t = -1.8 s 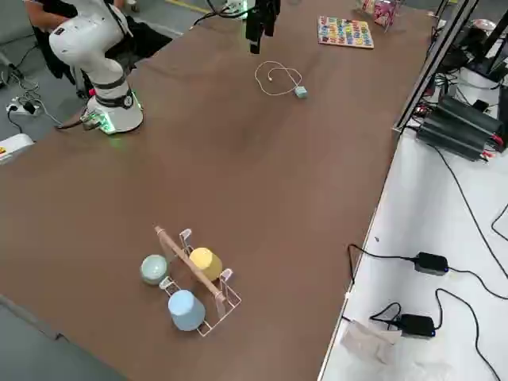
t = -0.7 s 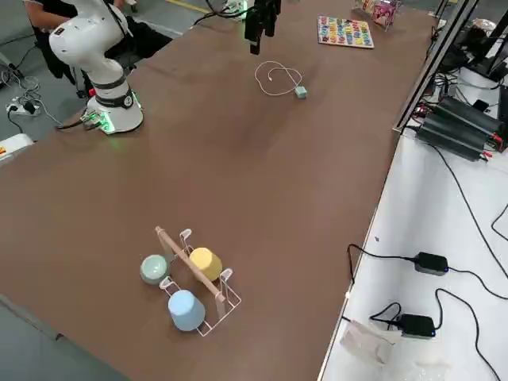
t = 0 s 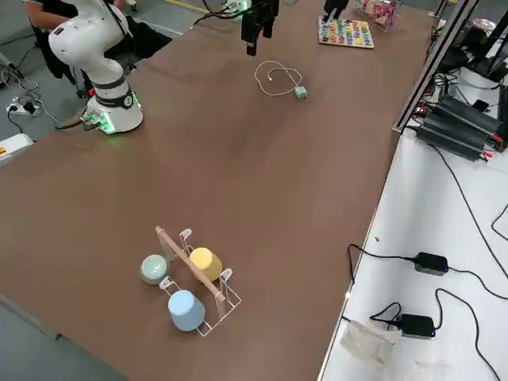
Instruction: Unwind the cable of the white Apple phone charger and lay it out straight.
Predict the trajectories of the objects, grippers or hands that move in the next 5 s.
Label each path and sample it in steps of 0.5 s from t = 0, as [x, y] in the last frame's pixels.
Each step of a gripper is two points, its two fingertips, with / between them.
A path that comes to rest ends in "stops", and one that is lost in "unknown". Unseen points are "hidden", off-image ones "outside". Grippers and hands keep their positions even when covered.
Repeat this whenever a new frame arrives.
white phone charger with cable: [282, 80] [282, 80] [282, 80] [282, 80] [282, 80] [282, 80] [283, 79] [285, 77] [287, 75] [284, 70] [275, 65]
robot's left gripper: [326, 19]/[335, 17] [306, 49]/[316, 45] [302, 62]/[310, 59] [298, 70]/[305, 66] [294, 72]/[300, 69] [296, 73]/[300, 71] [297, 71]/[298, 71] [303, 56]/[304, 56] [310, 27]/[311, 27] [283, 7]/[284, 7] outside
robot's right gripper: [253, 54]/[267, 38] [253, 54]/[267, 38] [252, 54]/[266, 38] [252, 54]/[266, 38] [252, 55]/[266, 39] [252, 56]/[266, 40] [252, 57]/[266, 41] [252, 58]/[273, 44] [270, 60]/[294, 52] [285, 67]/[310, 65] [286, 68]/[307, 65]

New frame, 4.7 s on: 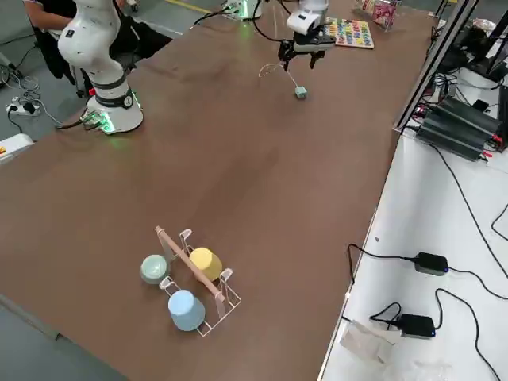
white phone charger with cable: [281, 67] [272, 64] [262, 62] [259, 60] [258, 59] [256, 59] [257, 60] [257, 61] [257, 62] [261, 64] [267, 65]
robot's left gripper: [269, 0]/outside outside outside outside stops
robot's right gripper: [286, 69]/[310, 67] [287, 69]/[307, 65] [286, 78]/[302, 72] [292, 86]/[307, 79] [292, 88]/[308, 82] [289, 86]/[305, 81] [289, 90]/[305, 85] [291, 91]/[306, 86] [291, 95]/[304, 91] [295, 94]/[303, 92] [307, 101]/[315, 97]

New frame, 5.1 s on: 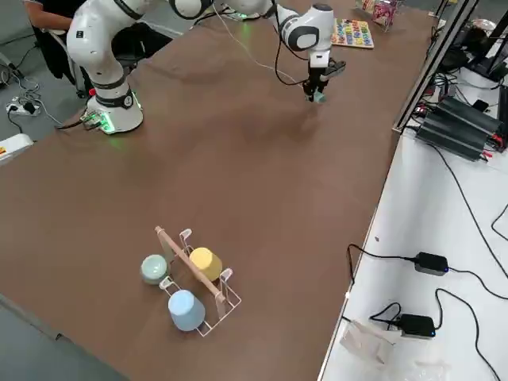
white phone charger with cable: [268, 65] [276, 70] [282, 75] [287, 79] [291, 83] [284, 85] [274, 86] [266, 87] stops
robot's right gripper: [312, 100]/[319, 96] [323, 100]/[329, 94] [331, 107]/[335, 100] [333, 117]/[337, 110] [332, 121]/[337, 112] [333, 120]/[341, 107] [345, 131]/[347, 116] [345, 136]/[341, 118] [325, 121]/[323, 102] [270, 121]/[279, 103] [257, 98]/[269, 80]

